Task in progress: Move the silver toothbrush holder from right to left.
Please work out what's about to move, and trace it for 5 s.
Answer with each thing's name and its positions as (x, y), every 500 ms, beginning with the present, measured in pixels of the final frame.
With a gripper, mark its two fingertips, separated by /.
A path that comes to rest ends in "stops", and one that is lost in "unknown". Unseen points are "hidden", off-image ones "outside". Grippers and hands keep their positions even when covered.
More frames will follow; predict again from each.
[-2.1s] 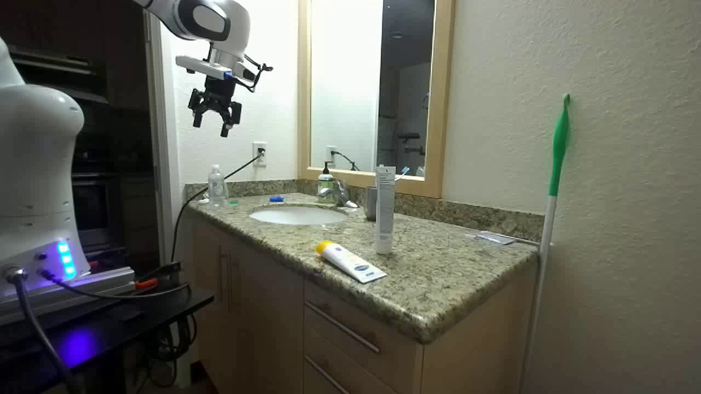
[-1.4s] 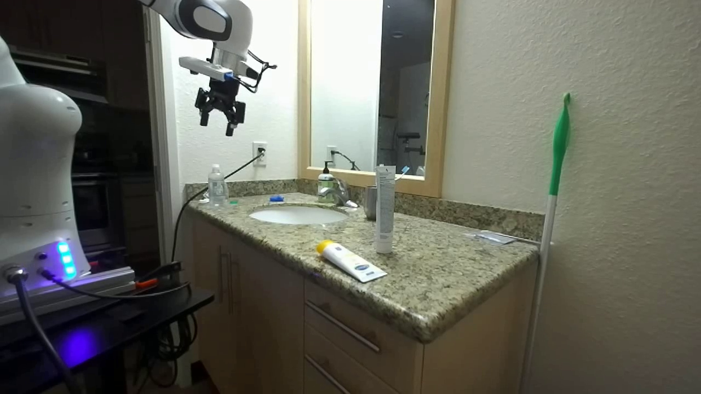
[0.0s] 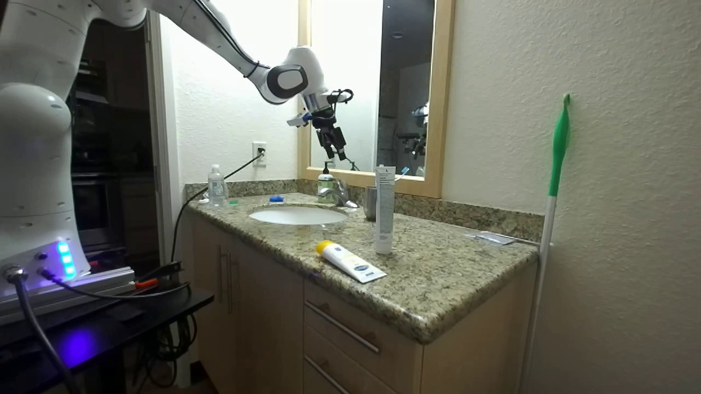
silver toothbrush holder: (376, 204) (376, 204) (376, 204) (376, 204) (377, 204) (381, 203) (377, 201) (358, 189) (329, 164) (301, 141) (293, 150)
gripper: (343, 159)/(331, 158) (357, 162)/(351, 161) (374, 173)/(372, 170) (372, 190)/(374, 187) (372, 196)/(375, 192) (385, 202)/(388, 199) (380, 203)/(381, 201) (359, 186)/(359, 186) (344, 154)/(344, 154) (303, 135)/(303, 135) (302, 142)/(301, 142)

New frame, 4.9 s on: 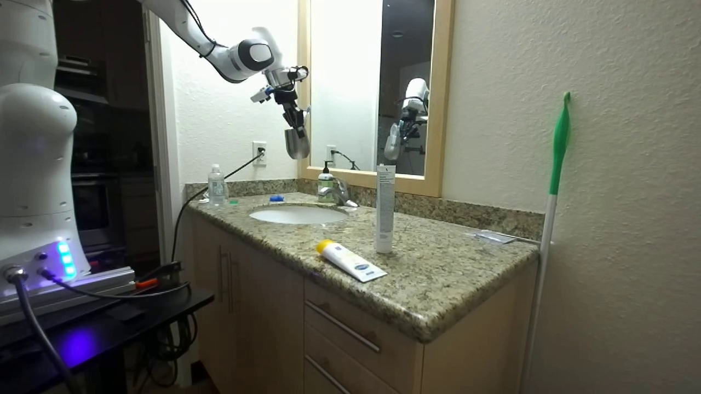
silver toothbrush holder: (297, 143) (284, 166) (274, 167) (276, 176) (293, 169) (295, 171) (301, 177) (307, 184) (310, 182) (306, 182) (301, 184)
gripper: (302, 138)/(302, 138) (290, 161)/(289, 161) (279, 163)/(278, 163) (279, 173)/(278, 173) (294, 165)/(294, 165) (295, 168)/(295, 167) (292, 167)/(293, 167) (300, 180)/(300, 180) (307, 177)/(308, 177) (302, 179)/(303, 179) (290, 184)/(290, 184)

